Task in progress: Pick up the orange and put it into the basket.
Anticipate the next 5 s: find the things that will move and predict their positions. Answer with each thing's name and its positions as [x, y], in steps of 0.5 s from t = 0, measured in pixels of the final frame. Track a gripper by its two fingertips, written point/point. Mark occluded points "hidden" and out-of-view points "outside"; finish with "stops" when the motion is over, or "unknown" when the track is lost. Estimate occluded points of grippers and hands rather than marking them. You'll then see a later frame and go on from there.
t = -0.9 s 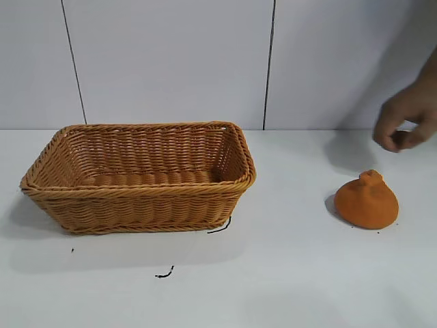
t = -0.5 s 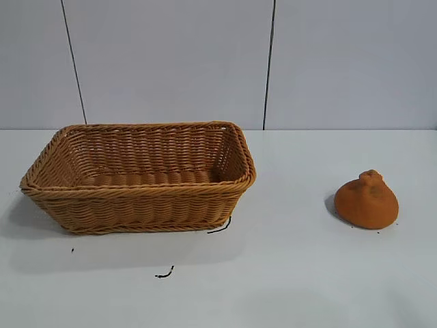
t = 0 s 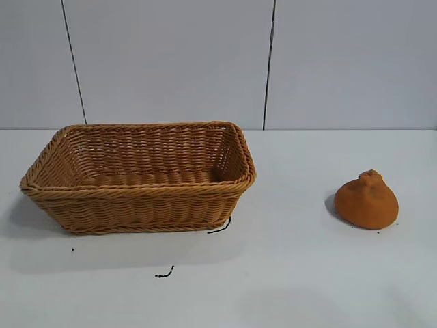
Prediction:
orange with knobby top: [367, 202] [367, 202] [367, 202] [367, 200] [370, 189] [373, 112] [349, 58] [252, 54] [166, 105] [160, 166] [160, 176]
black robot gripper: outside outside [403, 107]/[432, 111] [350, 165]/[411, 166] [358, 186]/[396, 174] [362, 119]/[395, 102] [337, 66]/[371, 48] [241, 62]/[275, 42] [156, 114]/[187, 95] [147, 156]/[184, 140] [164, 113]/[221, 104]

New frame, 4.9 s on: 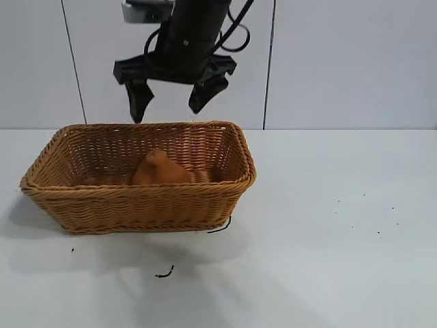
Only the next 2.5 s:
black robot gripper: [137, 123]/[195, 113] [250, 80]/[303, 77] [337, 81]/[393, 83] outside outside outside

